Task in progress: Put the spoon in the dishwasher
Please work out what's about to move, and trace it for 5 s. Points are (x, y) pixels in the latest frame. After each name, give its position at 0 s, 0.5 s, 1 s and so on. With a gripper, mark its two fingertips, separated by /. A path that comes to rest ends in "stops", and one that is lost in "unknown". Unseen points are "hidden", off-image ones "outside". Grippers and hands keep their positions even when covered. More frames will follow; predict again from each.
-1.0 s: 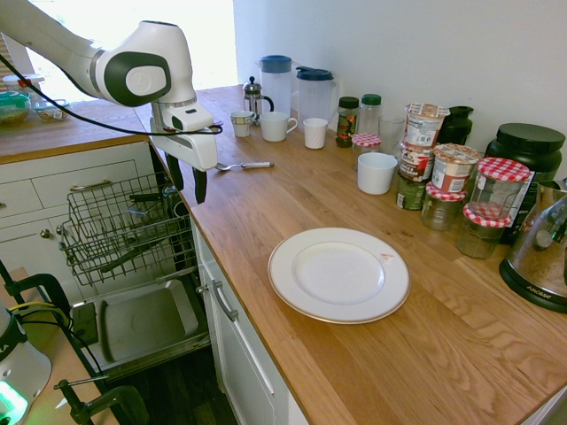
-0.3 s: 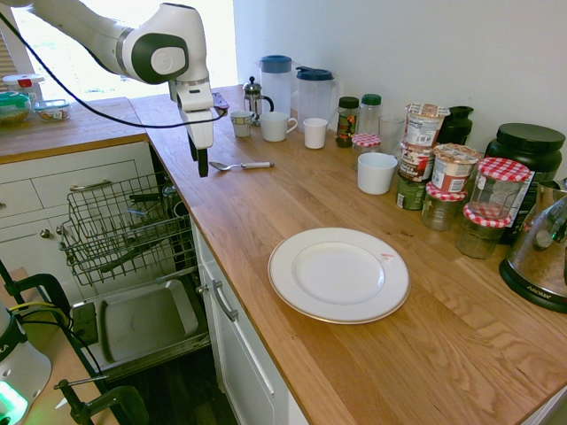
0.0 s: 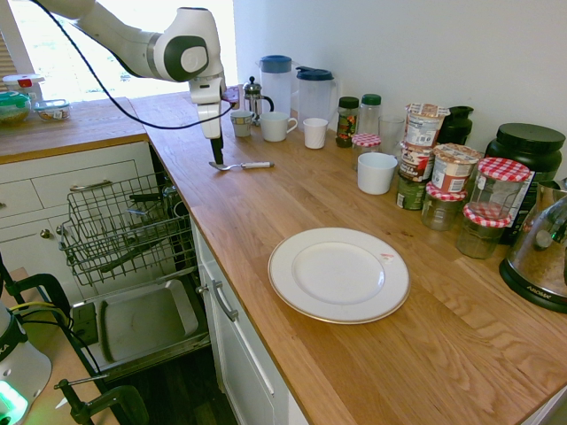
metal spoon with white handle: (242, 166) (242, 166) (242, 166) (242, 166) (242, 166) (241, 162) (214, 159) (149, 161) (104, 172) (116, 208) (124, 235)
gripper: (222, 162)/(223, 148) (231, 165)/(236, 153) (234, 172)/(240, 160) (233, 173)/(239, 162) (237, 169)/(240, 163) (239, 168)/(241, 166) (230, 144)/(230, 144) (145, 136)/(145, 136) (98, 178)/(98, 178) (111, 223)/(111, 222) (121, 235)/(121, 235)

